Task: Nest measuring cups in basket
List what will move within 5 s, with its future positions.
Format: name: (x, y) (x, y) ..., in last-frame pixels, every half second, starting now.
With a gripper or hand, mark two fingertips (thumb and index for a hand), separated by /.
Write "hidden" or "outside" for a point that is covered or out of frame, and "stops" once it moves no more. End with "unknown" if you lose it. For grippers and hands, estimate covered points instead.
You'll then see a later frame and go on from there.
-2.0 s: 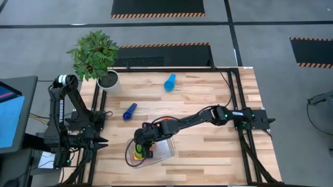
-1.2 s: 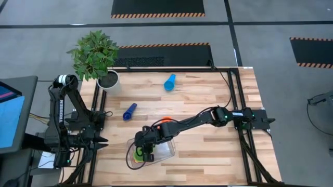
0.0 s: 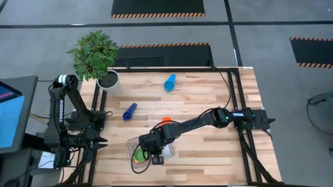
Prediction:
clear plastic basket: (150, 150) (150, 149) (150, 146) (149, 143) (149, 140) (149, 140) (149, 142) (150, 150) stops
robot's left gripper: (108, 141)/(108, 145) (108, 141)/(108, 145) (108, 141)/(108, 145) (107, 140)/(108, 143) (117, 125)/(118, 127) (130, 121)/(130, 122) (138, 113)/(138, 114) (150, 116)/(150, 117) (154, 110)/(155, 110) (148, 99)/(148, 99) (132, 126)/(132, 126)
robot's right gripper: (152, 154)/(152, 152) (155, 158)/(155, 158) (153, 154)/(153, 153) (150, 146)/(150, 145) (149, 148)/(149, 148) (149, 149)/(149, 149) (149, 150)/(149, 150) (150, 150)/(150, 150) (151, 151)/(151, 150) (155, 146)/(155, 145) (172, 126)/(172, 126)

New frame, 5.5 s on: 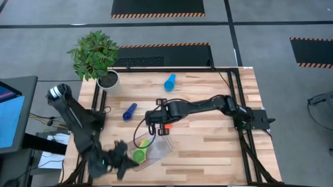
robot's left gripper: (139, 167)/(139, 167) (148, 186)/(148, 186) (145, 179)/(145, 179) (138, 170)/(138, 170) (138, 168)/(138, 168) (134, 171)/(134, 171) (135, 138)/(135, 138) (122, 120)/(122, 120) stops
robot's right gripper: (158, 117)/(158, 117) (150, 121)/(150, 121) (156, 127)/(156, 127) (158, 132)/(158, 132) (160, 133)/(159, 132) (161, 114)/(161, 113) (170, 80)/(170, 79) (166, 80)/(166, 79) (167, 93)/(167, 90) (170, 91)/(171, 85) (170, 91)/(170, 85)

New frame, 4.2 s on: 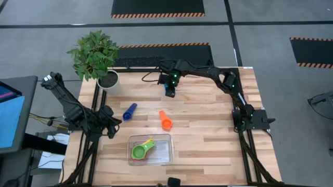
human hand: outside outside outside outside outside outside (176, 186)/(178, 180) (176, 186)/(177, 179) (178, 186)/(179, 180) (181, 186)/(182, 179) (185, 185)/(188, 177)
robot's right gripper: (167, 94)/(168, 89) (170, 91)/(170, 85) (171, 93)/(172, 86) (172, 91)/(172, 85) (172, 92)/(172, 86) (171, 90)/(170, 85) (173, 89)/(170, 85) (174, 89)/(171, 85) (177, 88)/(174, 84) (177, 87)/(175, 83) (182, 87)/(180, 83)

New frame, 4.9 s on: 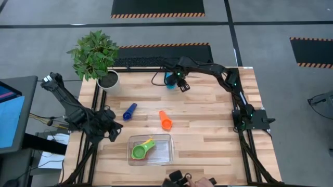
light blue measuring cup: (170, 81) (170, 81) (170, 81) (170, 81) (170, 81) (170, 81) (170, 81) (168, 80) (164, 78) (159, 77) (152, 79)
human hand: (185, 185)/(188, 177) outside outside outside (198, 183)/(199, 174) (194, 182)/(193, 173) (186, 186)/(186, 180) (184, 185)/(185, 179) (181, 185)/(181, 178) (177, 184)/(177, 177) (176, 185)/(176, 178)
robot's left gripper: (123, 126)/(123, 126) (124, 125)/(124, 125) (126, 120)/(126, 120) (126, 120)/(126, 120) (126, 118)/(126, 118) stops
robot's right gripper: (179, 85)/(177, 81) (189, 81)/(189, 79) (180, 65)/(181, 64) (179, 68)/(180, 67) (180, 76)/(179, 71) (181, 80)/(179, 74) (178, 86)/(176, 82) (178, 87)/(175, 83) (172, 84)/(169, 80) stops

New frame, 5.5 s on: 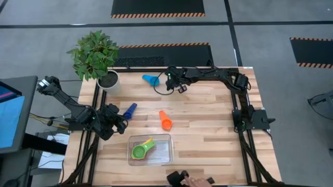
robot's left gripper: (127, 117)/(127, 117) (127, 115)/(127, 115) (127, 116)/(127, 116) (128, 114)/(128, 114) (147, 101)/(147, 101) (157, 88)/(157, 88) (159, 86)/(159, 86) (157, 82)/(157, 82) (155, 79)/(155, 79) (153, 80)/(153, 80) (153, 85)/(153, 85)
robot's right gripper: (174, 81)/(172, 76) (170, 66)/(173, 62) (158, 59)/(159, 56) (154, 73)/(154, 73) (180, 68)/(180, 68) (209, 74)/(210, 74) (219, 83)/(219, 82) (220, 87)/(220, 86) (224, 85)/(224, 85) stops

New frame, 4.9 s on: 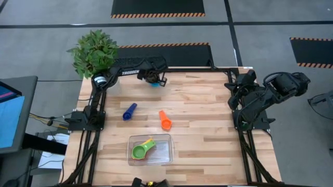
light blue measuring cup: (152, 80) (153, 84) (165, 98) (182, 113) (190, 119) (190, 119) (190, 119) hidden hidden hidden hidden
robot's left gripper: (153, 82)/(153, 82) (157, 88)/(157, 88) (166, 102)/(166, 102) (187, 117)/(187, 117) (163, 119)/(163, 119) (121, 121)/(121, 121) (124, 122)/(124, 122) (126, 122)/(126, 122) (129, 123)/(129, 123) stops
robot's right gripper: (224, 84)/(225, 84) (224, 84)/(224, 84) (224, 84)/(224, 84) (224, 85)/(224, 84) (224, 91)/(225, 90) (217, 102)/(217, 101) (196, 114)/(196, 114) (193, 128)/(193, 122) (193, 130)/(191, 122) (193, 132)/(190, 124) (188, 130)/(188, 127)

